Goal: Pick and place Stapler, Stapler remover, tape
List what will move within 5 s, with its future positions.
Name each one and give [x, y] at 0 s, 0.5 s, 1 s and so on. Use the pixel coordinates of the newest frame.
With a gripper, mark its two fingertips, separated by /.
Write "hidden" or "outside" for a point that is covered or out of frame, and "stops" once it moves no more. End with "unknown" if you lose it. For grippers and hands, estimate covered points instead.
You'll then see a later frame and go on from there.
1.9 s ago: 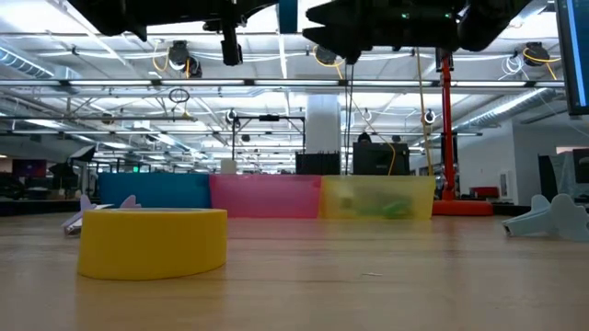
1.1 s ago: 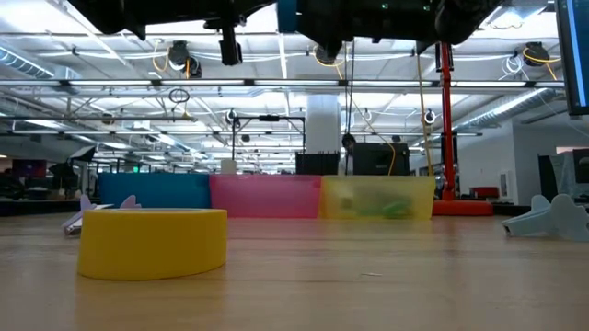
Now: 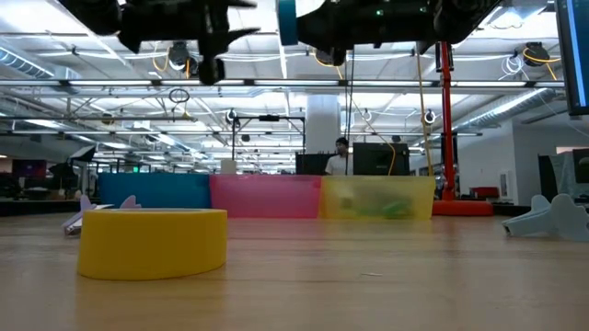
blue tape roll: [287, 21] [270, 45] [249, 106] [263, 149] [276, 168] [281, 187] [278, 197] [274, 208] stops
robot's left gripper: [258, 29]/[256, 8] [203, 58]/[205, 46] [166, 59]/[168, 47] [160, 79]/[161, 68] [163, 86]/[163, 74] stops
robot's right gripper: [285, 29]/[286, 32] [273, 47]/[274, 49] [249, 104]/[251, 104] [269, 151]/[270, 151] [279, 162]/[280, 161] [284, 185]/[285, 184] [280, 183]/[284, 182] [280, 167]/[286, 165] [411, 106]/[410, 111] [585, 96]/[562, 105] outside

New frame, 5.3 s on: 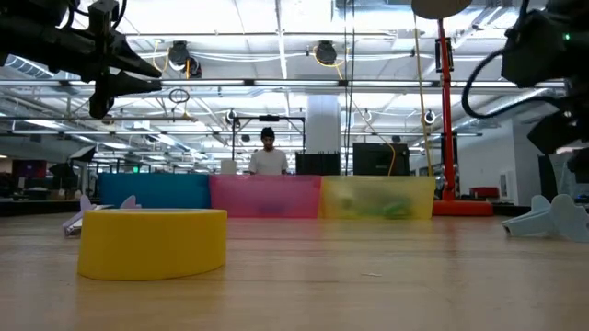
red tape roll: hidden hidden [580, 161] [429, 88] [325, 53] [258, 37] [253, 41] [254, 41] [257, 49] [235, 66] [238, 106]
robot's left gripper: [163, 90]/[165, 79] [165, 101]/[168, 90] [169, 105]/[172, 94] [197, 72]/[198, 59] [220, 48]/[218, 33] [244, 25]/[242, 9] [249, 33]/[248, 18] [253, 40]/[253, 25] [262, 35]/[262, 31] [240, 57]/[240, 54] [241, 100]/[243, 98]
robot's right gripper: outside outside outside [413, 100]/[413, 103] [309, 59]/[309, 63] [251, 50]/[252, 54] [248, 53]/[248, 56] [246, 52]/[247, 55] [247, 61]/[248, 66] [257, 60]/[258, 73] [296, 45]/[293, 62]

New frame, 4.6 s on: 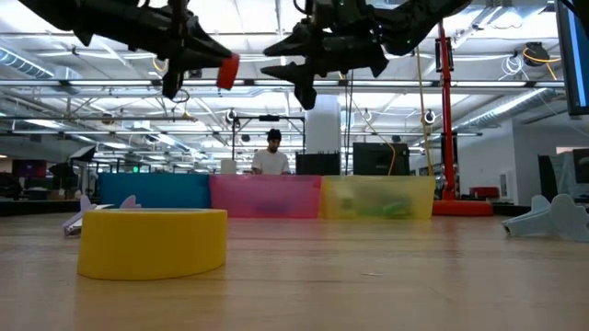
red tape roll: [227, 71] [241, 115] [270, 151] [268, 190] [268, 192] hidden hidden hidden hidden hidden hidden
robot's left gripper: [233, 63]/[233, 59] [248, 111]/[250, 109] [276, 150]/[277, 149] [269, 189]/[270, 188] [266, 191]/[271, 190] [266, 177]/[277, 173] [259, 111]/[269, 106] [271, 82]/[280, 73] [251, 46]/[256, 28] [184, 50]/[180, 27] [161, 64]/[153, 41]
robot's right gripper: [263, 54]/[263, 70] [306, 48]/[304, 64] [389, 102]/[392, 109] [462, 126]/[467, 131] [466, 128]/[471, 133] [447, 111]/[452, 118] [497, 70]/[495, 83] outside outside outside outside

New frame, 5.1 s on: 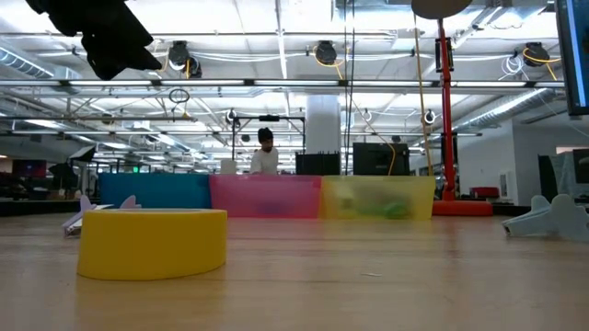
orange tape roll: hidden hidden hidden hidden hidden hidden [406, 17] [345, 12] [324, 15] [318, 20] [306, 32]
robot's left gripper: [160, 67]/[152, 45] [159, 69]/[151, 48] [160, 70]/[153, 48] [161, 70]/[154, 49] [161, 70]/[155, 49] [163, 68]/[158, 46] outside outside outside [327, 8]/outside [315, 31]/[316, 25]
robot's right gripper: outside outside outside outside outside outside [446, 58]/[449, 64] [333, 29]/[334, 34] [316, 36]/[316, 41] [316, 38]/[316, 42] [331, 23]/[329, 48]

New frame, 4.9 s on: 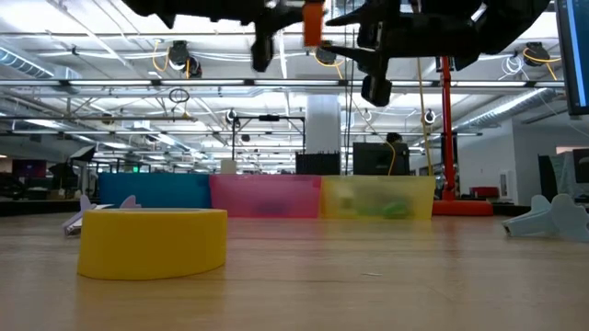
orange tape roll: [313, 23] [261, 92] [258, 139] [254, 185] [255, 198] hidden hidden hidden hidden hidden hidden
robot's left gripper: [325, 12]/[325, 6] [275, 90]/[277, 87] [275, 147]/[278, 146] [260, 187]/[263, 186] [264, 195]/[272, 194] [258, 195]/[271, 194] [258, 184]/[271, 182] [245, 99]/[251, 89] [224, 66]/[230, 45] [192, 157]/[194, 147] [176, 188]/[174, 184]
robot's right gripper: [324, 26]/[323, 45] [355, 25]/[350, 56] [340, 22]/[335, 48] [331, 32]/[328, 55] [329, 31]/[326, 55] [330, 29]/[326, 53] [330, 27]/[326, 51] [361, 8]/[351, 35] outside/[368, 24] [400, 31]/[388, 57] [449, 74]/[439, 98]

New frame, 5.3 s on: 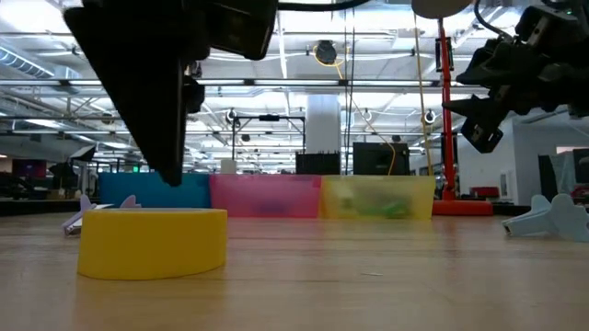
yellow tape roll: [153, 244] [153, 244] [153, 244] [153, 244] [202, 179] [240, 142] [257, 148] [253, 181] [249, 193] stops
robot's left gripper: [171, 183]/[165, 173] [188, 189]/[188, 182] [174, 191]/[173, 181] [168, 198]/[165, 185] [153, 245]/[155, 246] [260, 110]/[263, 109] [248, 163]/[250, 163] [253, 182]/[255, 183] [246, 189]/[248, 191] [242, 188]/[246, 192] [245, 184]/[251, 190]
robot's right gripper: [453, 84]/[444, 106] [451, 85]/[443, 107] [452, 85]/[443, 107] [452, 85]/[443, 107] [452, 85]/[443, 107] [450, 85]/[442, 107] [446, 88]/[440, 110] [442, 91]/[436, 112] [437, 94]/[433, 115] stops

